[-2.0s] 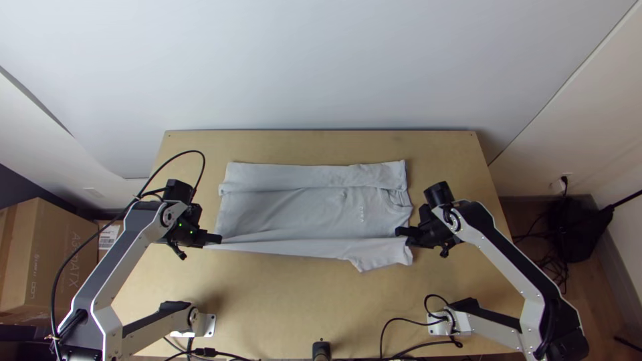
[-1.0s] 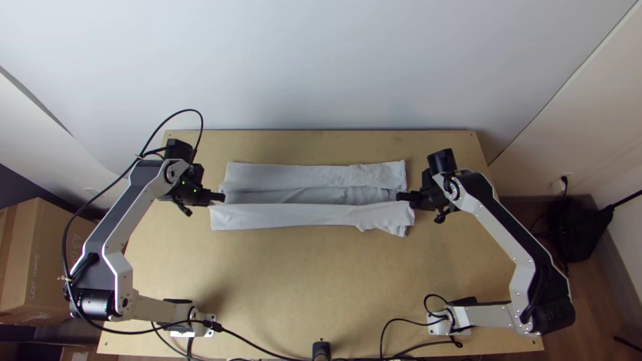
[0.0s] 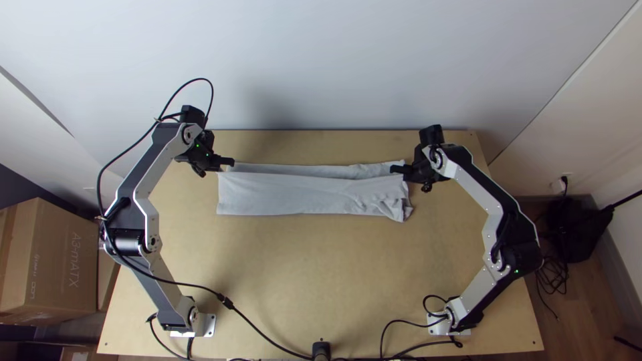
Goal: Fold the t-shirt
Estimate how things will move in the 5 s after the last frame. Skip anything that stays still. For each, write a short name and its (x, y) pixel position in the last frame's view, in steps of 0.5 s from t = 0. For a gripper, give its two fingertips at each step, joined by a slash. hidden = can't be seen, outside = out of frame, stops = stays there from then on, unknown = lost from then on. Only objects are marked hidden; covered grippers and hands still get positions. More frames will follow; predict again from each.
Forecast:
light gray t-shirt: (316, 190) (316, 188) (316, 188) (316, 188) (316, 188) (316, 188) (316, 188) (310, 188) (277, 191) (245, 194) (224, 196)
robot's left gripper: (205, 168)/(231, 171) (208, 168)/(233, 170) (213, 167)/(238, 168) (215, 171)/(239, 171) (204, 163)/(228, 159) (204, 177)/(220, 166) (220, 184)/(232, 172) (240, 185)/(254, 176) (231, 188)/(247, 180) (154, 201)/(176, 193) (141, 174)/(173, 178)
robot's right gripper: (393, 176)/(418, 180) (391, 164)/(415, 168) (388, 165)/(411, 170) (392, 162)/(415, 167) (412, 155)/(436, 164) (416, 143)/(423, 166) (420, 135)/(421, 160) (421, 135)/(421, 159) (421, 140)/(421, 164) (416, 148)/(421, 170) (410, 161)/(421, 180)

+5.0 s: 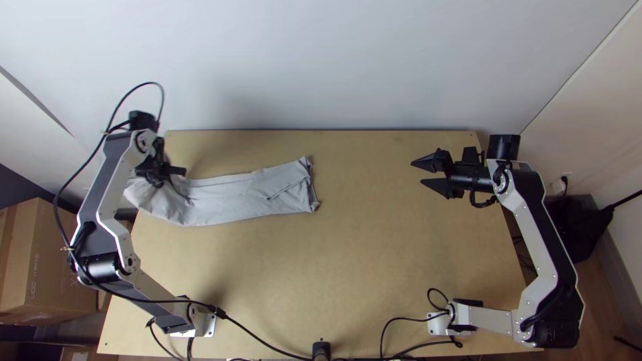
light gray t-shirt: (224, 196) (244, 192) (261, 191) (266, 191) (266, 191) (266, 191) (266, 191) (266, 191) (266, 191) (280, 188) (349, 176)
robot's left gripper: (141, 174)/(173, 178) (189, 152)/(219, 164) (232, 155)/(258, 169) (264, 162)/(287, 177) (298, 157)/(324, 168) (222, 119)/(255, 119) (162, 129)/(196, 121) (136, 143)/(171, 131) (128, 146)/(163, 134) (125, 150)/(160, 138) (130, 151)/(164, 139)
robot's right gripper: (410, 161)/(421, 180) (415, 170)/(426, 189) (417, 178)/(428, 197) (414, 195)/(427, 213) (397, 212)/(414, 225) (355, 177)/(374, 186) (315, 171)/(335, 176) (296, 171)/(316, 175) (287, 178)/(306, 181) (298, 182)/(317, 186) (373, 160)/(389, 170)

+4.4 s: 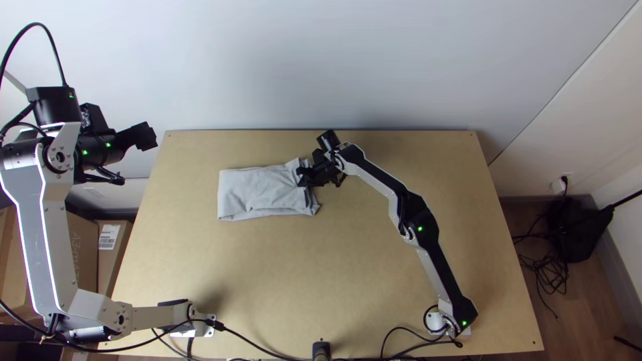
light gray t-shirt: (267, 191) (335, 178) (403, 166) (445, 158) stops
robot's left gripper: (125, 150)/(160, 137) (130, 152)/(164, 140) (132, 150)/(166, 138) (136, 150)/(169, 139) (116, 154)/(153, 145) (71, 175)/(117, 164) (98, 209)/(139, 198) (132, 217)/(167, 209) (159, 225)/(190, 220) stops
robot's right gripper: (291, 183)/(311, 186) (355, 163)/(372, 172) (439, 155)/(451, 172) (488, 163)/(501, 180) (557, 98)/(588, 112) (599, 100)/outside (539, 155)/(584, 164) (456, 179)/(493, 178) (425, 218)/(455, 214) stops

